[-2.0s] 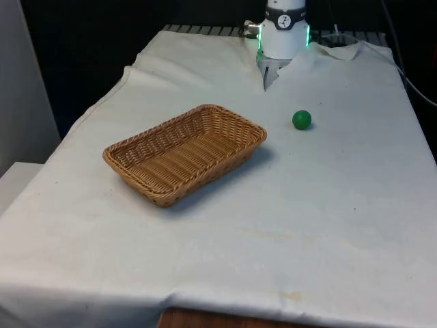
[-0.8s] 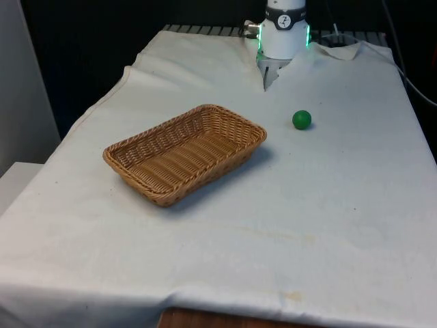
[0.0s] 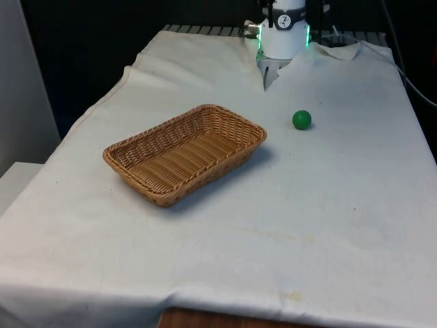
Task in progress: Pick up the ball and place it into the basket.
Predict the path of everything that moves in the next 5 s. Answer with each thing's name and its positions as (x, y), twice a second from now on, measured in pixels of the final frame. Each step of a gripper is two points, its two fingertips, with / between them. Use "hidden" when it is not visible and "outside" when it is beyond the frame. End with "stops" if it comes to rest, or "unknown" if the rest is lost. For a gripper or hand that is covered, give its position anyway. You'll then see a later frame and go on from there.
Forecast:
green ball: (302, 120) (302, 120) (302, 120) (302, 120) (302, 120) (302, 120) (302, 120) (302, 120) (300, 120) (302, 110) (308, 91)
black robot gripper: (270, 27)/(321, 27) (274, 46)/(322, 45) (274, 65)/(319, 64) (274, 83)/(317, 84) (274, 100)/(316, 102) (275, 113)/(316, 116) (278, 119)/(317, 123) (281, 122)/(314, 126) (286, 124)/(311, 127) (290, 116)/(313, 118) (296, 100)/(320, 99)

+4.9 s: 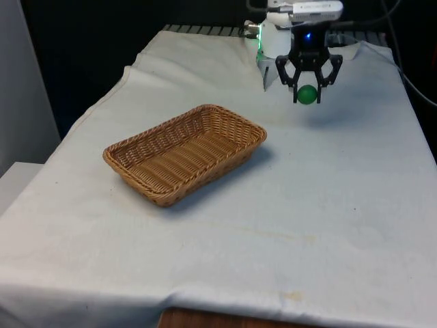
green ball: (307, 94) (310, 79) (303, 68) (295, 56) (277, 56) (254, 68) (231, 83) (209, 102) (202, 127) (203, 137) (219, 144)
black robot gripper: (295, 102)/(319, 102) (298, 88)/(322, 87) (290, 77)/(315, 76) (282, 66)/(308, 65) (264, 66)/(291, 65) (240, 77)/(268, 78) (218, 92)/(244, 93) (196, 110)/(222, 112) (190, 133)/(215, 136) (192, 144)/(216, 147) (182, 138)/(227, 143)

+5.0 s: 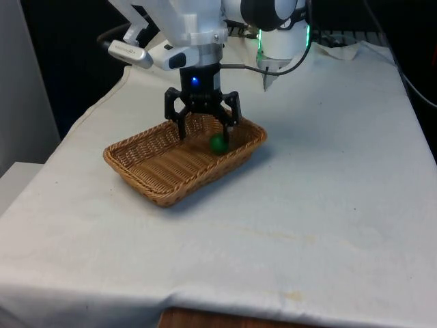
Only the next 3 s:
green ball: (219, 144) (234, 138) stops
black robot gripper: (182, 138)/(227, 143) (181, 125)/(225, 128) (195, 105)/(242, 107) (213, 87)/(262, 88) (239, 79)/(290, 77) (268, 78)/(320, 74) (286, 69)/(339, 64)

